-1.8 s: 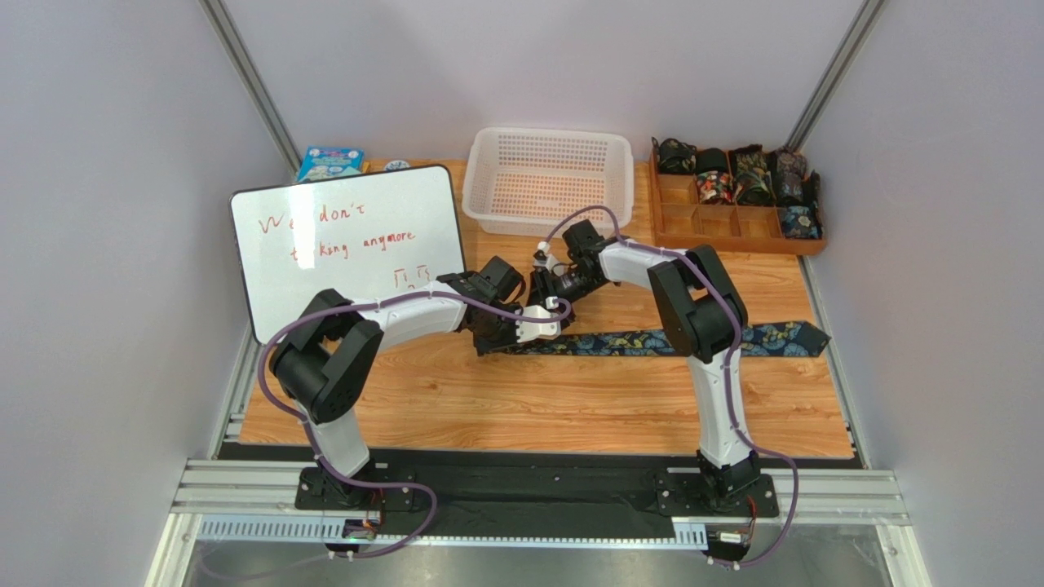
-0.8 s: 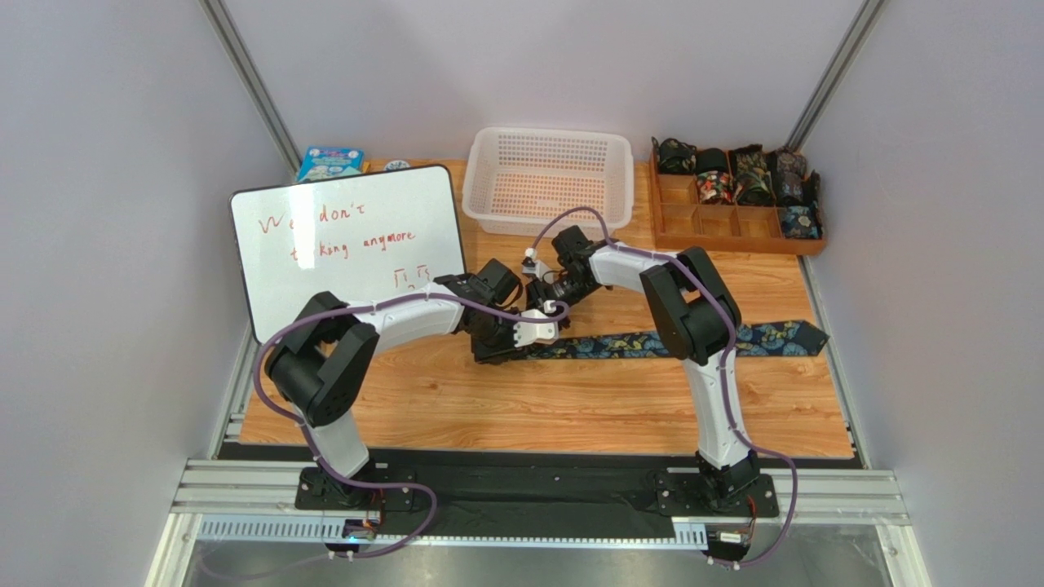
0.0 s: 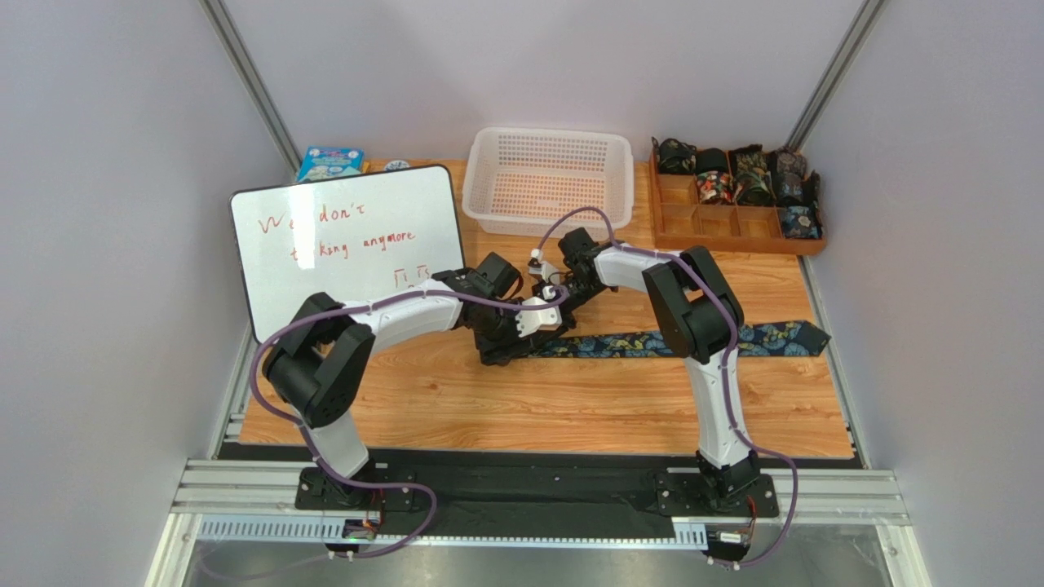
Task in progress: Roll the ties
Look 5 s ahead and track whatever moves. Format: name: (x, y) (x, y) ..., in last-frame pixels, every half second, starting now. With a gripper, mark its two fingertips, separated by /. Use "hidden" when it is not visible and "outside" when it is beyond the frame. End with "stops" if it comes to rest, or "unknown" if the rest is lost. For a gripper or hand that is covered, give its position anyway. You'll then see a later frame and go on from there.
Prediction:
left gripper: (491, 364)/(489, 339) (488, 357)/(488, 344) (488, 358)/(488, 345) (485, 346)/(484, 331) (489, 355)/(488, 337) (489, 361)/(484, 332) (501, 344)/(491, 282) (486, 352)/(482, 311) (473, 354)/(473, 339) (502, 354)/(498, 334) (508, 353)/(507, 337)

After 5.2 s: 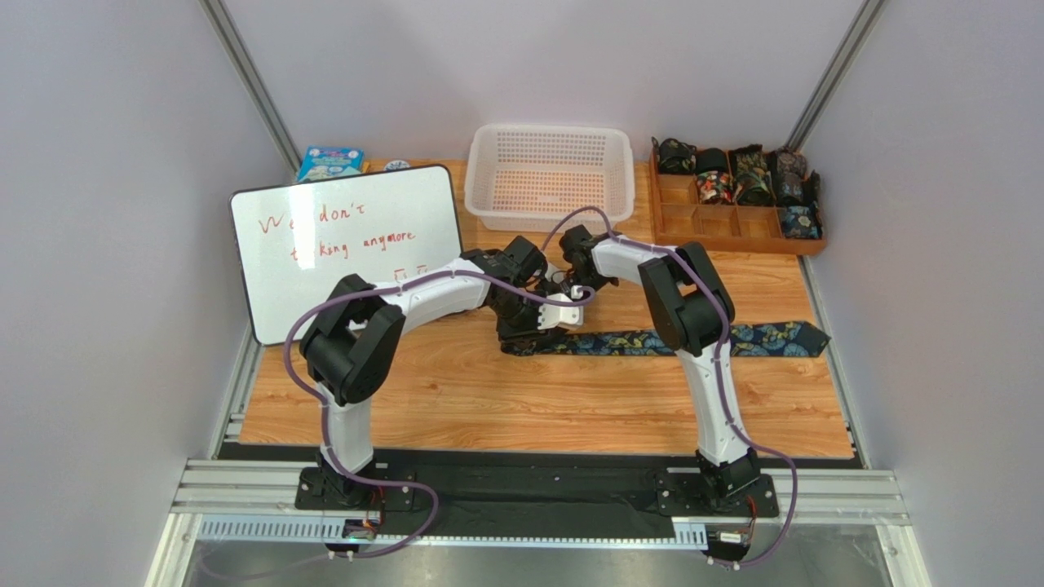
left gripper: (507, 352)/(507, 339) (507, 354)/(507, 341) (507, 354)/(507, 341) (507, 354)/(507, 341) (508, 356)/(508, 343) (510, 368)/(510, 354) (509, 372)/(509, 358) stops
right gripper: (537, 346)/(532, 334) (556, 331)/(551, 316) (553, 333)/(547, 318) (588, 330)/(578, 319) (631, 340)/(623, 334) (634, 362)/(626, 354) (596, 350)/(591, 336) (576, 354)/(571, 337) (556, 350)/(551, 332) (546, 353)/(541, 335) (547, 356)/(542, 340)

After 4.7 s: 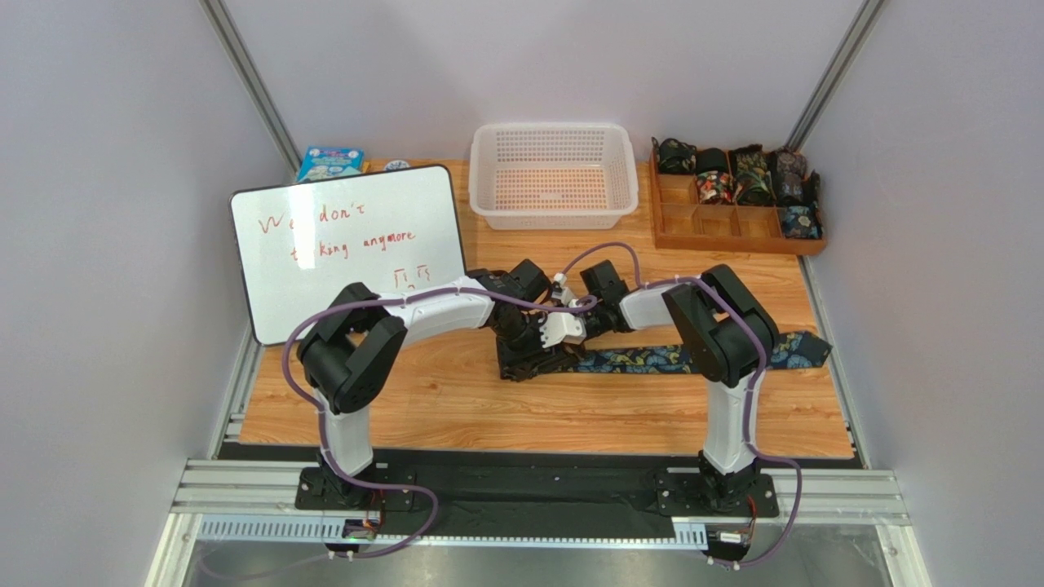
left gripper: (509, 380)/(507, 359) (505, 380)/(503, 357) (503, 376)/(502, 355) (517, 371)/(516, 355) (530, 371)/(528, 356) stops
right gripper: (545, 354)/(540, 336) (549, 358)/(544, 344) (551, 360)/(546, 347) (552, 360)/(547, 347) (554, 359)/(549, 346) (561, 358)/(555, 343) (570, 353)/(562, 337) (568, 354)/(561, 338) (565, 356)/(558, 342) (578, 351)/(570, 335) (576, 354)/(569, 339)

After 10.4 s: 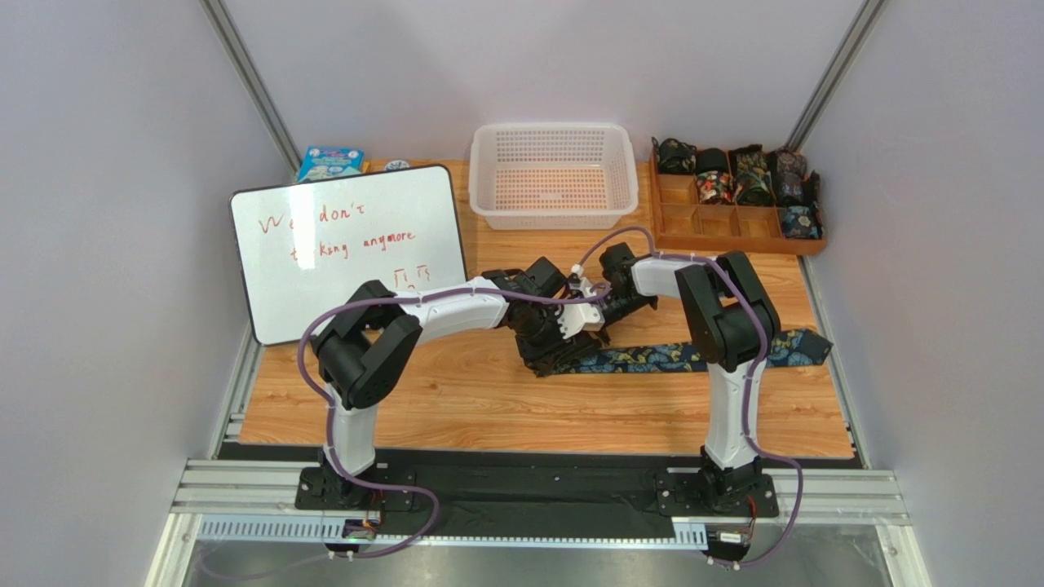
left gripper: (542, 377)/(537, 359) (546, 381)/(538, 357) (545, 377)/(538, 351) (553, 380)/(546, 354) (561, 380)/(556, 351) (563, 372)/(558, 354) (556, 374)/(549, 357) stops
right gripper: (573, 357)/(566, 342) (573, 360)/(568, 348) (576, 360)/(571, 349) (576, 360)/(571, 349) (577, 360)/(572, 349) (579, 357)/(573, 346) (575, 357)/(568, 345) (583, 353)/(576, 340) (601, 344)/(594, 330) (601, 342)/(595, 327) (594, 347)/(588, 334)

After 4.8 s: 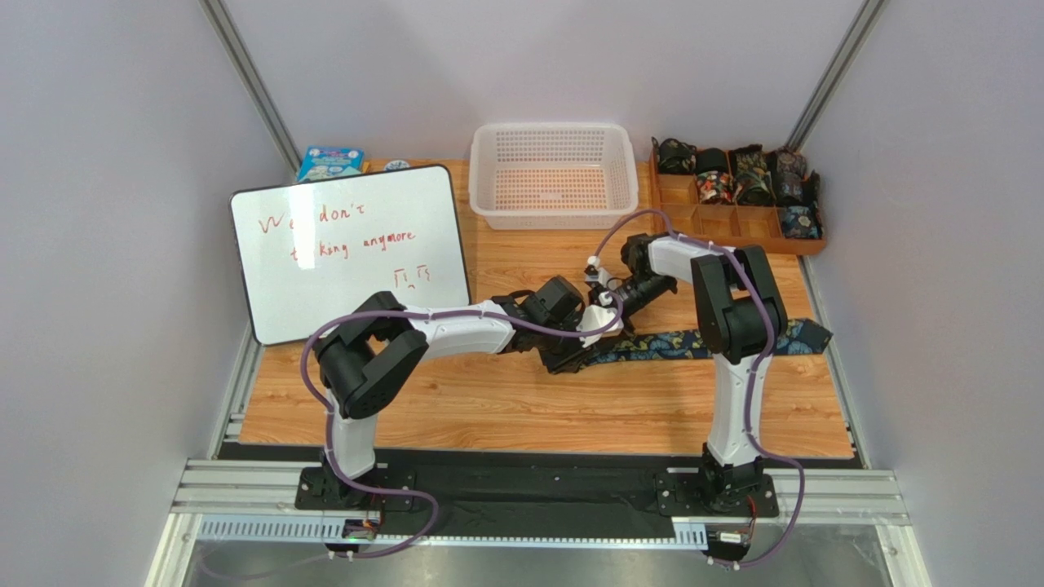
dark blue floral tie: (688, 344) (682, 334) (683, 331) (685, 331) (682, 331) (676, 338) (670, 344) stops
left gripper: (558, 372)/(553, 357) (550, 380)/(543, 351) (559, 370)/(550, 339) (569, 356)/(562, 333) (561, 355)/(559, 339) (556, 365)/(553, 351) (551, 372)/(548, 357) (551, 373)/(548, 359) (551, 373)/(548, 359) (551, 373)/(548, 359) (547, 381)/(540, 356)
right gripper: (594, 346)/(587, 331) (594, 349)/(589, 337) (594, 346)/(589, 334) (594, 346)/(589, 334) (598, 342)/(593, 329) (616, 340)/(610, 325) (622, 355)/(615, 345) (610, 350)/(604, 337) (589, 346)/(583, 332) (581, 352)/(574, 337) (581, 360)/(574, 349)

